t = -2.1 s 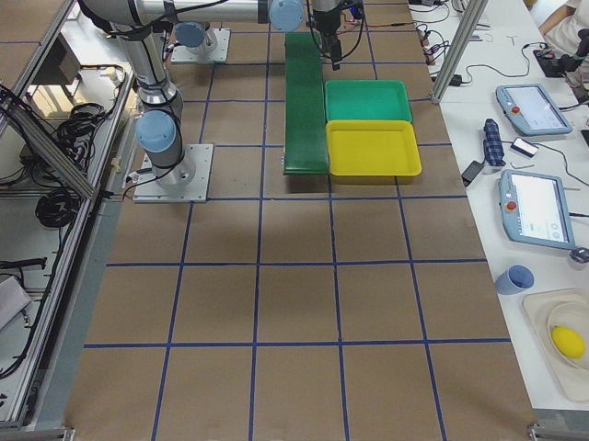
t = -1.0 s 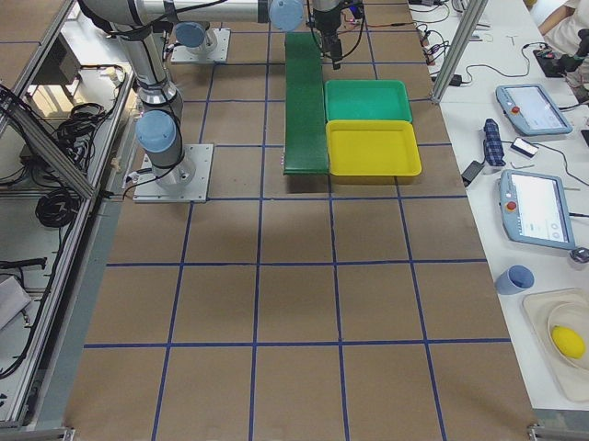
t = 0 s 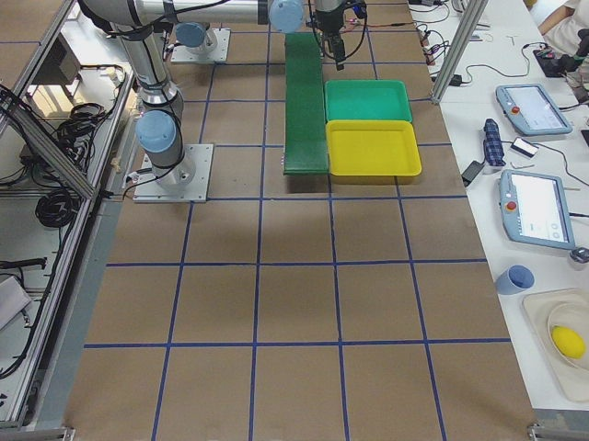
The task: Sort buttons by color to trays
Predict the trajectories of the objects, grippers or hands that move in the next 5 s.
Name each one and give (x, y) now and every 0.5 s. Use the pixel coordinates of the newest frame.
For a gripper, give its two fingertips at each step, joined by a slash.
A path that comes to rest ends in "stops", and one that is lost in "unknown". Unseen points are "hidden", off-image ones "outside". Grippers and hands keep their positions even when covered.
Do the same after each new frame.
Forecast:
robot's left gripper: outside outside outside outside outside outside outside/(326, 1) outside/(324, 2) outside/(323, 4) outside/(324, 4) outside

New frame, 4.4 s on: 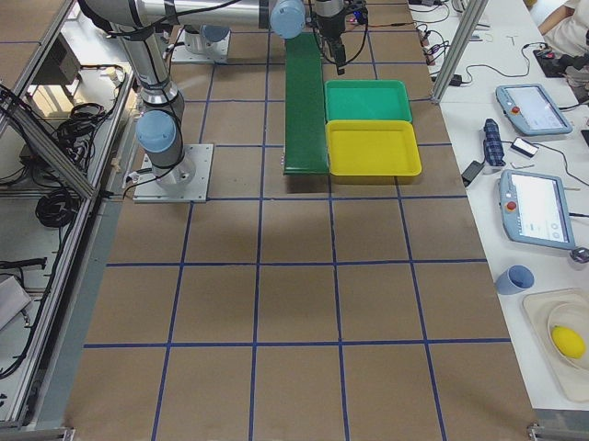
orange cylinder with white print: hidden hidden hidden hidden (307, 31) (306, 34) (306, 37) (307, 39) (307, 41) (307, 44) (307, 46)
robot's left gripper: outside/(324, 5) outside outside/(327, 3) (314, 16)/(312, 26) (308, 23)/(306, 32) (306, 24)/(304, 34) (307, 12)/(305, 22) outside outside outside/(295, 1) outside/(294, 5)

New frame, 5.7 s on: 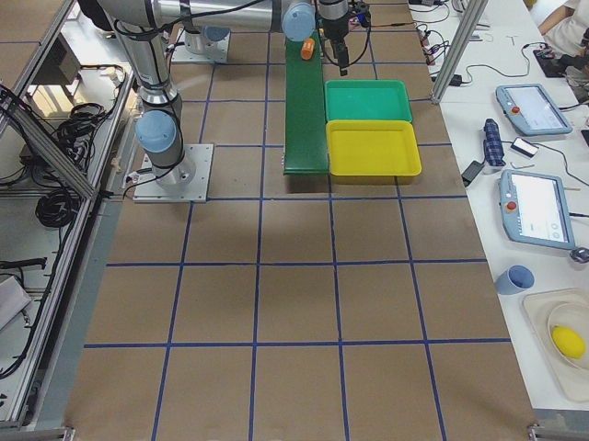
orange cylinder with white print: (307, 50) (307, 52) (307, 54) (307, 57) (307, 59) (307, 61) (307, 63) (307, 66) (307, 68) (305, 70) (303, 72)
robot's left gripper: (297, 1)/(293, 10) (296, 2)/(291, 10) (295, 3)/(290, 11) (294, 4)/(289, 12) (293, 4)/(289, 11) outside/(295, 2) outside (319, 15)/(318, 23) (309, 24)/(307, 33) (306, 25)/(304, 34) (303, 12)/(301, 21)

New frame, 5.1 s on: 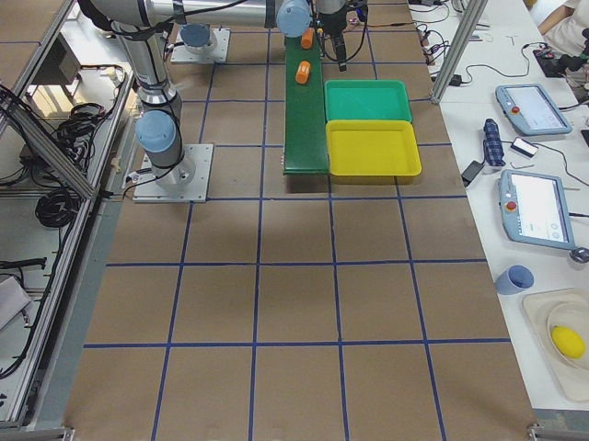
orange cylinder with white print: (303, 73) (304, 75) (304, 78) (305, 80) (305, 82) (305, 85) (305, 87) (305, 90) (305, 92) (305, 94) (305, 97)
plain orange cylinder: (306, 38) (306, 40) (306, 42) (306, 44) (306, 47) (306, 49) (306, 51) (306, 53) (306, 55) stops
robot's left gripper: (302, 6)/(301, 16) outside outside outside (315, 0)/(315, 7) (314, 4)/(314, 10) (313, 8)/(313, 15) (314, 9)/(314, 12) outside/(315, 3) (312, 6)/(311, 10) (303, 26)/(303, 30)

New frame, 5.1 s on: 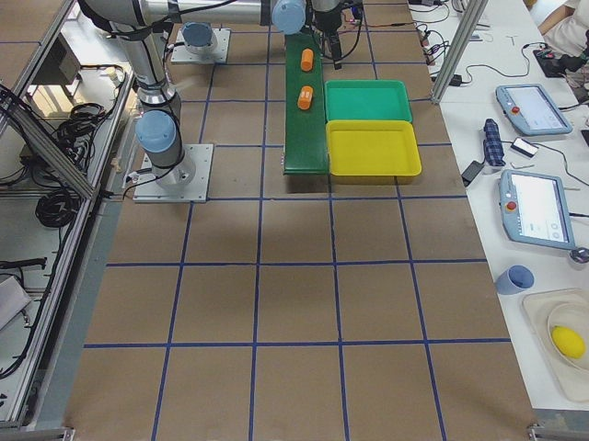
orange cylinder with white print: (305, 97) (305, 100) (305, 103) (305, 106) (305, 108) (306, 111) (306, 114) (306, 117) (306, 120) (306, 122) (306, 125)
plain orange cylinder: (306, 60) (306, 62) (306, 64) (305, 67) (304, 69) (304, 71) (304, 74) (304, 76) (304, 79) (304, 81) (304, 84)
green-capped black button: hidden hidden (304, 41) (304, 43) (304, 45) (304, 47) (304, 49) (304, 52) (304, 54) stops
robot's left gripper: (303, 29)/(303, 32) (303, 28)/(303, 34) outside/(318, 8) outside outside/(331, 7) (330, 7)/(330, 15) (330, 14)/(329, 21) (329, 17)/(328, 20) (324, 5)/(324, 8) (312, 13)/(312, 15) (299, 27)/(299, 30)

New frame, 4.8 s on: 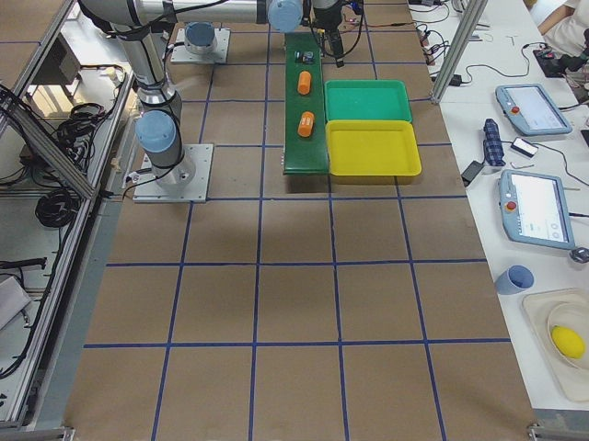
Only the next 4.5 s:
orange cylinder with white print: (306, 124) (306, 127) (306, 130) (306, 133) (306, 136) (306, 139) (307, 142) (307, 145) (307, 149) (307, 152)
plain orange cylinder: (304, 83) (305, 85) (305, 88) (305, 90) (305, 93) (305, 96) (305, 98) (305, 101) (305, 104) (305, 107)
green-capped black button: (304, 57) (305, 59) (305, 62) (305, 64) (305, 67) (305, 69) (305, 71) (305, 74) (305, 77) (305, 79)
small dark button: hidden (300, 31) hidden hidden (300, 40) (300, 42) (300, 43) hidden hidden hidden
robot's left gripper: (301, 23)/(301, 25) (300, 32)/(300, 34) (300, 24)/(302, 31) outside/(318, 1) outside outside/(318, 0) (318, 5)/(315, 12) (315, 10)/(313, 17) (314, 14)/(312, 21) (313, 19)/(311, 23)
robot's right gripper: (335, 49)/(341, 65) (333, 51)/(339, 67) (327, 59)/(333, 75) (325, 64)/(329, 80) (318, 55)/(320, 72) (317, 47)/(319, 63) (311, 44)/(313, 59) (312, 56)/(313, 70) (311, 67)/(311, 78) (306, 73)/(306, 82)

